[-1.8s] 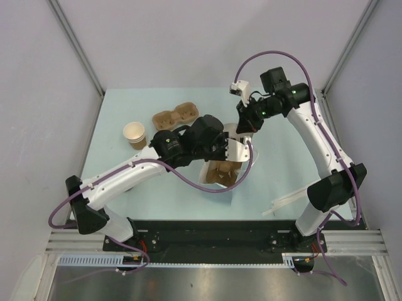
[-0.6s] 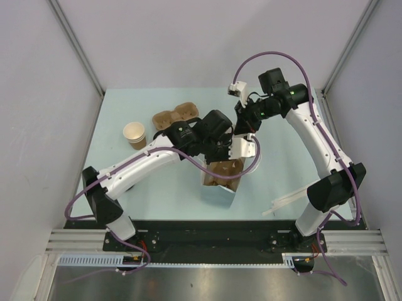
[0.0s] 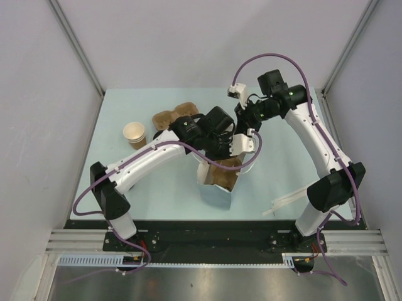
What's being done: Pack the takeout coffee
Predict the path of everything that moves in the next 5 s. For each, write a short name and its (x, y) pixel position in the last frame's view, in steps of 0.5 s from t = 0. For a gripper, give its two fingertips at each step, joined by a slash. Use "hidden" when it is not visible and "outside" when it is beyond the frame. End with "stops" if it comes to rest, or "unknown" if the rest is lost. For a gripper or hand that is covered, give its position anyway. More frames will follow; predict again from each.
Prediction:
light blue paper bag: (222, 169) (220, 170) (219, 170) (220, 171) (226, 170) (226, 175) (222, 179) (222, 180) stops
brown pulp cup carrier: (224, 172) (222, 171) (222, 171) (222, 173) (222, 175) (223, 180) (223, 182) (224, 184) (224, 185) stops
robot's left gripper: (223, 158)/(223, 158) (223, 159)/(223, 162) (223, 148)/(225, 162) (223, 136)/(225, 152) (191, 94)/(205, 120) (162, 107)/(179, 124) (157, 120)/(175, 131) (155, 129)/(172, 138) stops
robot's right gripper: (235, 134)/(235, 134) (234, 136)/(234, 136) (233, 135)/(233, 135) (233, 137)/(233, 137) (235, 138)/(235, 138) (235, 146)/(235, 146) stops

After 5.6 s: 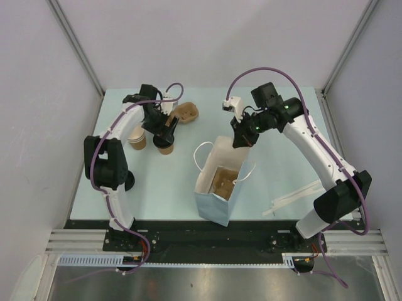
light blue paper bag: (220, 182) (221, 181) (222, 178) (222, 172) (220, 170) (218, 169) (214, 167) (211, 166) (208, 166) (210, 167) (216, 167)
brown pulp cup carrier: (224, 187) (225, 185) (225, 183) (224, 176) (222, 173) (218, 174) (213, 175) hidden hidden (211, 171) (216, 171)
brown coffee cup with black lid: (165, 142) (165, 142) (164, 135) (165, 101) (206, 116) (223, 142) (213, 165) (207, 162) (203, 157) (208, 151) (204, 134)
robot's left gripper: (157, 134)/(171, 141) (158, 135)/(171, 141) (158, 135)/(171, 141) (154, 89)/(169, 99) (201, 89)/(210, 113) (216, 130)/(221, 153) (215, 149)/(218, 171) (214, 153)/(217, 175) (200, 140)/(206, 161) (204, 136)/(210, 158) (200, 112)/(209, 138)
robot's right gripper: (233, 146)/(233, 146) (234, 145)/(234, 145) (234, 143)/(234, 143) (237, 137)/(237, 137) (235, 135)/(235, 135) (232, 135)/(232, 135) (229, 135)/(229, 135) (228, 140)/(228, 140) (235, 142)/(235, 142) (237, 143)/(237, 143) (240, 141)/(240, 141)

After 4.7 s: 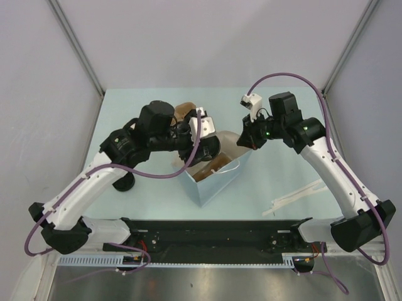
light blue paper bag: (212, 168) (218, 167) (219, 167) (217, 170) (217, 173) (219, 175) (218, 174) (207, 167) (204, 168) (203, 170) (202, 174)
brown pulp cup carrier: (212, 171) (218, 171) (219, 171) (217, 174) (216, 176) (217, 179) (216, 178) (208, 172) (205, 174) (205, 169) (204, 169)
brown coffee cup with black lid: (209, 148) (202, 128) (203, 141) (207, 152) (208, 158) (208, 162) (208, 164) (207, 161) (196, 170) (194, 168) (200, 169)
robot's left gripper: (205, 133)/(211, 155) (198, 110)/(206, 138) (198, 122)/(204, 149) (206, 140)/(211, 161) (206, 140)/(211, 161) (206, 146)/(210, 167) (206, 153)/(210, 173) (206, 146)/(212, 166) (196, 159)/(201, 179) (197, 156)/(203, 176) (196, 163)/(202, 183)
robot's right gripper: (237, 143)/(237, 143) (241, 140)/(241, 140) (242, 139)/(242, 139) (240, 142)/(240, 142) (239, 163)/(250, 155) (228, 147)/(237, 132) (219, 148)/(220, 143) (218, 140)/(218, 140) (218, 143)/(218, 143) (219, 140)/(219, 140) (216, 154)/(216, 154)

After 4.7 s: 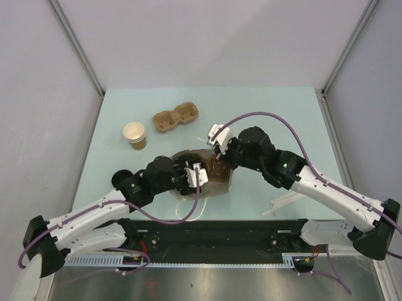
light blue paper bag: (202, 173) (202, 175) (202, 176) (203, 177) (203, 174) (204, 172) (207, 160) (207, 154) stops
brown pulp cup carrier: (205, 169) (204, 169) (204, 170) (204, 170) (204, 170) (205, 169) (206, 166) (206, 163) stops
brown coffee cup with black lid: (195, 167) (203, 169) (211, 171) (216, 172) (216, 170) (217, 168) (218, 164) (217, 160) stops
robot's left gripper: (195, 161)/(200, 181) (201, 163)/(206, 183) (209, 166)/(213, 185) (215, 163)/(218, 183) (213, 164)/(216, 184) (214, 161)/(217, 181) (216, 156)/(218, 174) (217, 150)/(219, 166) (218, 148)/(220, 164) (217, 147)/(219, 165) (216, 142)/(220, 162)
robot's right gripper: (217, 152)/(217, 152) (216, 155)/(216, 155) (215, 156)/(215, 156) (214, 158)/(214, 158) (215, 157)/(215, 157) (215, 156)/(215, 156) (219, 145)/(219, 145) (219, 133)/(219, 133) stops

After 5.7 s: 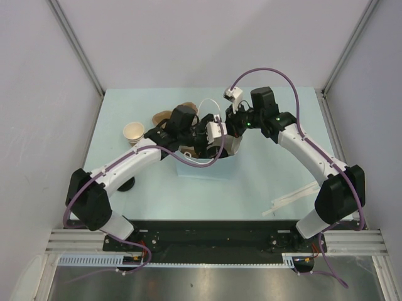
white wrapped straw: (290, 201) (290, 201) (290, 201) (290, 201) (290, 201) (290, 201) (290, 201) (290, 201) (289, 197) (278, 159) (267, 121)
robot's left gripper: (216, 134)/(220, 156) (214, 115)/(222, 137) (202, 98)/(215, 120) (180, 91)/(197, 110) (155, 104)/(174, 118) (151, 112)/(170, 123) (148, 114)/(168, 125) (149, 115)/(168, 125) (150, 115)/(169, 125) (153, 114)/(171, 124) (155, 86)/(171, 103)
robot's right gripper: (219, 131)/(219, 131) (219, 132)/(219, 132) (216, 128)/(220, 123) (216, 116)/(228, 101) (274, 162)/(285, 146) (271, 213)/(270, 205) (268, 214)/(266, 207) (267, 217)/(265, 209) (264, 211)/(264, 211) (245, 184)/(245, 184) (256, 108)/(256, 108)

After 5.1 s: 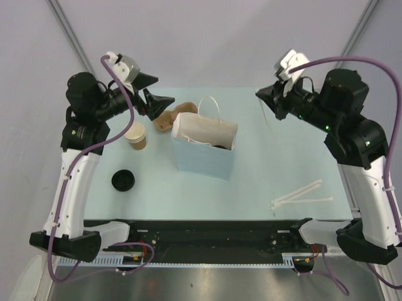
white wrapped straw: (265, 114) (230, 87) (221, 83) (219, 93) (210, 111) (208, 123) (207, 135) (205, 148) (205, 151) stops
robot's left gripper: (159, 80)/(175, 98) (207, 72)/(212, 88) (221, 82)/(222, 86) (219, 94)/(219, 94) (212, 111)/(212, 111) (208, 125)/(208, 125) (205, 132)/(205, 132) (203, 130)/(204, 135) (203, 103)/(206, 111) (148, 76)/(165, 91) (142, 144)/(160, 150)
robot's right gripper: (257, 91)/(257, 91) (230, 59)/(230, 59) (223, 55)/(223, 55) (218, 70)/(235, 52) (240, 72)/(260, 57) (243, 78)/(262, 65) (245, 81)/(265, 69) (246, 84)/(265, 72) (246, 86)/(264, 74) (252, 95)/(270, 86) (270, 141)/(290, 135)

